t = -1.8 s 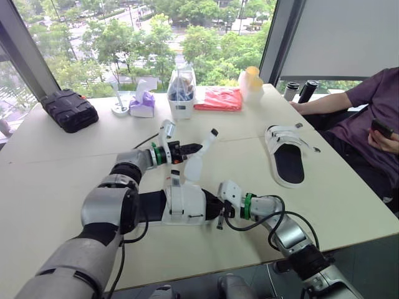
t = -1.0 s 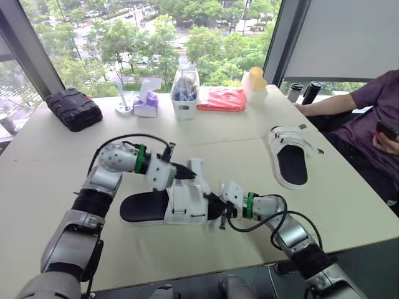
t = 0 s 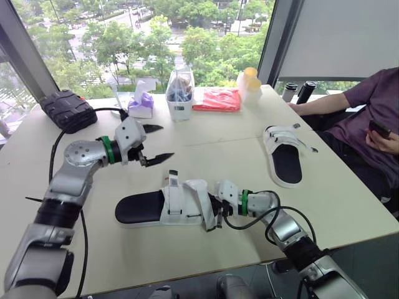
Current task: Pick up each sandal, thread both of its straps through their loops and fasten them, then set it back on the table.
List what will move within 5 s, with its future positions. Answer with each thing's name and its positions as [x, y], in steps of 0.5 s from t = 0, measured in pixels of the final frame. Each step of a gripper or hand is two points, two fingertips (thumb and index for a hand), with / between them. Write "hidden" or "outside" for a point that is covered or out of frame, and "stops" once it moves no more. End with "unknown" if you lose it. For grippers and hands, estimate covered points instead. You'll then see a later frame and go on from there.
left gripper: [175, 153]/[164, 128] [192, 227]/[185, 200] [211, 228]/[201, 202] [215, 220]/[210, 209] [200, 206]/[199, 205] [195, 190]/[193, 189] [198, 190]/[197, 188] [193, 196]/[192, 195] [195, 193]/[192, 187] [199, 194]/[193, 183] [204, 193]/[200, 188]

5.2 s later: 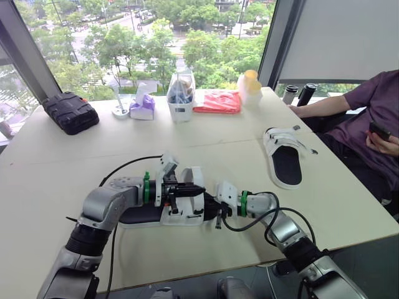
left gripper: [206, 190]/[204, 189] [204, 190]/[203, 189] [199, 188]/[197, 187] [198, 192]/[197, 191] [198, 194]/[196, 193] [199, 189]/[198, 188] [198, 192]/[197, 191] [197, 192]/[196, 191] [196, 195]/[195, 193] [196, 197]/[195, 195] [197, 203]/[195, 198]
hand on the right: [388, 137]/[367, 131] [388, 136]/[366, 131] [387, 136]/[365, 131] [386, 135]/[364, 131] [386, 135]/[364, 131] [384, 136]/[363, 131] [383, 135]/[362, 129] stops

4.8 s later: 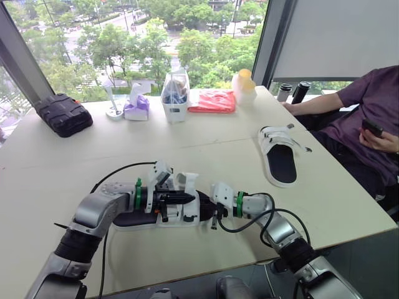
left gripper: [196, 198]/[195, 197] [199, 209]/[195, 200] [203, 220]/[196, 204] [208, 223]/[204, 214] [206, 217]/[205, 215] [199, 207]/[198, 206] [192, 198]/[191, 197] [192, 198]/[191, 197] [193, 199]/[191, 198] [191, 198]/[189, 196] [193, 201]/[187, 193]

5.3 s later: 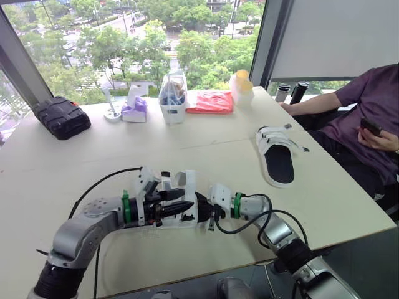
left gripper: [195, 203]/[186, 191] [197, 211]/[191, 201] [194, 200]/[193, 199] [194, 203]/[193, 202] [193, 206]/[192, 204] [193, 209]/[192, 208] [194, 211]/[191, 206] [195, 204]/[190, 198] [195, 202]/[194, 201] [194, 217]/[189, 208] [193, 228]/[184, 211]

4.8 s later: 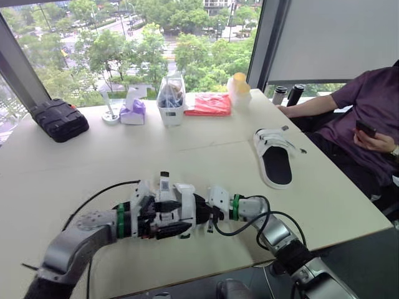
left gripper: [192, 225]/[182, 204] [193, 233]/[188, 221] [195, 240]/[193, 238] [185, 259]/[184, 256] [191, 208]/[190, 207] [192, 199]/[189, 195] [193, 189]/[189, 182] [195, 181]/[190, 173] [197, 174]/[196, 173] [192, 171]/[191, 169] [187, 179]/[185, 175]

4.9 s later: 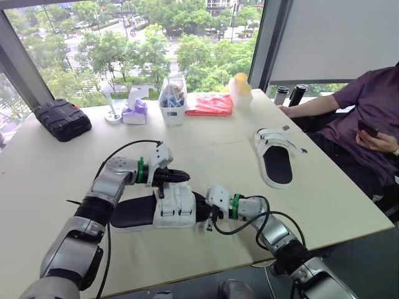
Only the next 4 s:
white sandal with black insole: [161, 210] [165, 208] [170, 208] [174, 207] [177, 205] [168, 165] [161, 143] [157, 148] [155, 151]
left gripper: [190, 178]/[190, 176] [176, 183]/[168, 173] [165, 211]/[156, 196] [186, 214]/[175, 199] [204, 202]/[202, 201] [184, 151]/[182, 152] [171, 132]/[165, 131] [167, 160]/[152, 153] [165, 177]/[144, 166]
right gripper: [183, 196]/[183, 199] [194, 192]/[195, 194] [222, 196]/[223, 197] [247, 189]/[247, 191] [249, 190]/[250, 192] [239, 182]/[240, 184] [234, 177]/[235, 179] [236, 175]/[237, 177] [238, 174]/[238, 176]
hand on the left: [279, 106]/[276, 110] [290, 100]/[288, 104] [302, 90]/[300, 95] [310, 92]/[308, 97] [309, 94]/[307, 98] [308, 94]/[307, 98] [306, 94]/[304, 99] [301, 95]/[299, 99] [297, 95]/[295, 99]
hand on the right: [378, 135]/[358, 130] [390, 134]/[372, 128] [398, 127]/[388, 123] [398, 130]/[396, 127] [398, 131]/[395, 128] [398, 131]/[393, 128] [398, 131]/[390, 127] [398, 131]/[384, 126] [398, 131]/[380, 125]

